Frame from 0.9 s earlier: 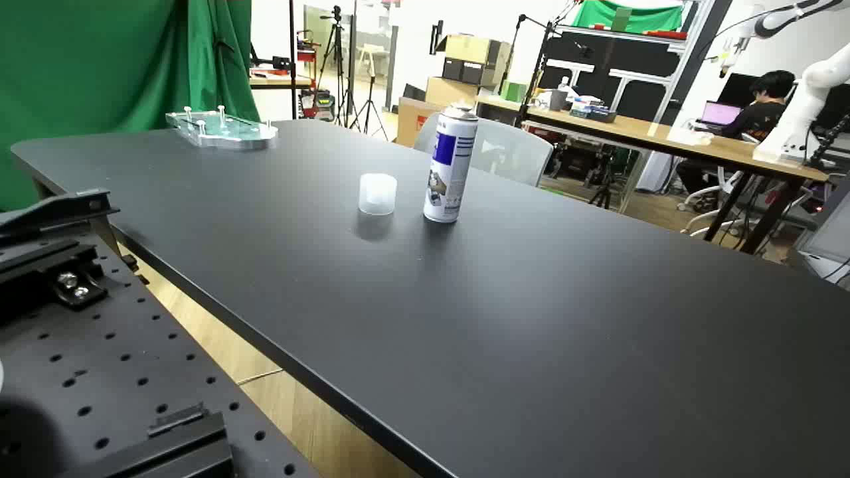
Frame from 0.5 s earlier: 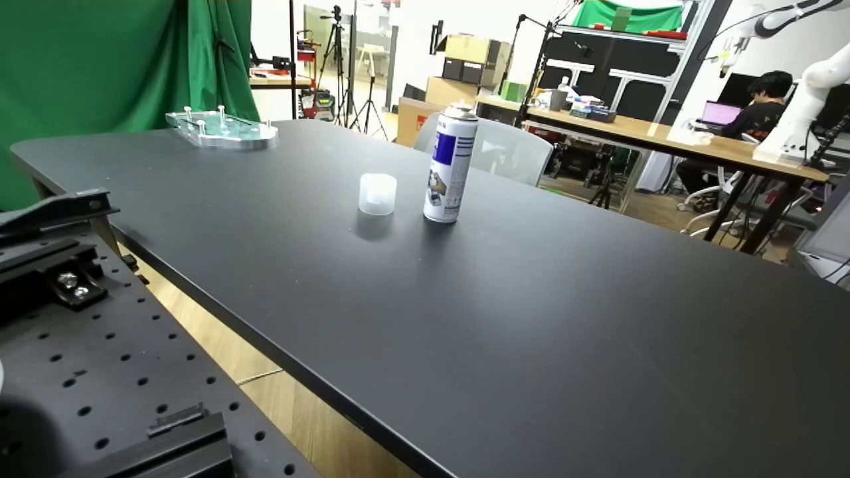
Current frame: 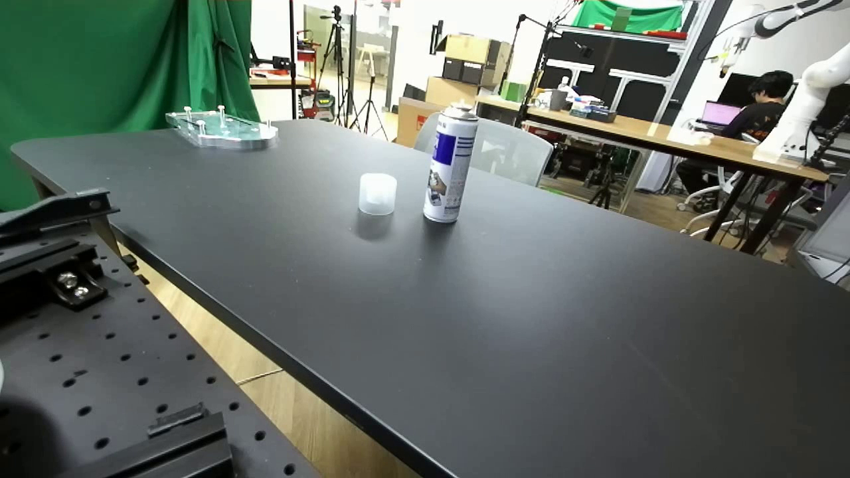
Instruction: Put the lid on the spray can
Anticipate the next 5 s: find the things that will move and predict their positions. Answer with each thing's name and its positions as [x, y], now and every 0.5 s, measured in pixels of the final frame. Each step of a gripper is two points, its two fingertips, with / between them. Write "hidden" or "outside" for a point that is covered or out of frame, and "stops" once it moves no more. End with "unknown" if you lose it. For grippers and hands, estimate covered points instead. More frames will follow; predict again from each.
translucent white plastic lid: [377, 194] [377, 194] [377, 194] [377, 194] [377, 194] [377, 194] [377, 194] [377, 194] [377, 194] [381, 192] [383, 163]
gripper: outside outside [431, 3]/[376, 6] [415, 87]/[370, 80] [399, 134]/[358, 123] [399, 145]/[357, 134] [390, 182]/[351, 166] [389, 187]/[356, 168] [396, 190]/[362, 172] [393, 193]/[371, 182] [400, 169]/[378, 159]

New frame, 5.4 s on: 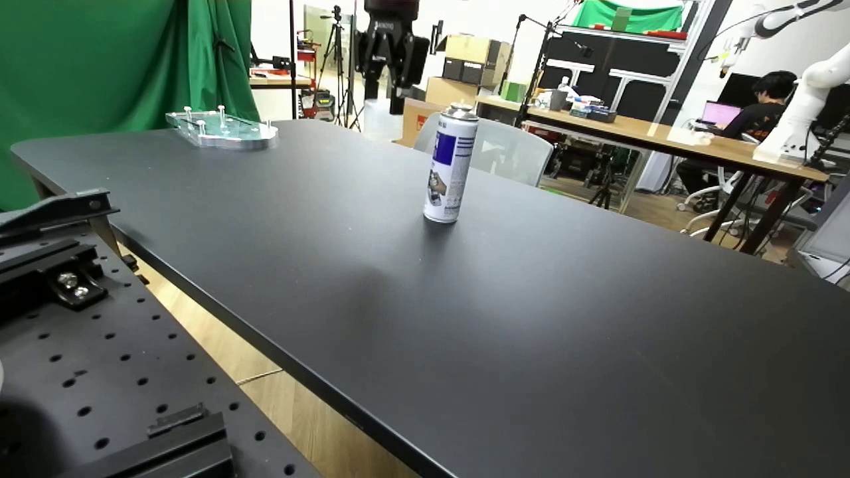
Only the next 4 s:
translucent white plastic lid: [382, 119] [412, 56] [441, 53] [451, 62] [458, 72] [462, 81] [460, 89] [459, 95] [457, 98]
gripper: [395, 114]/[372, 107] [427, 46]/[401, 44] [457, 41]/[431, 39] [465, 54]/[440, 52] [473, 65]/[449, 62] [477, 73]/[454, 71] [474, 82]/[452, 79] [473, 87]/[450, 84] [481, 83]/[448, 79]

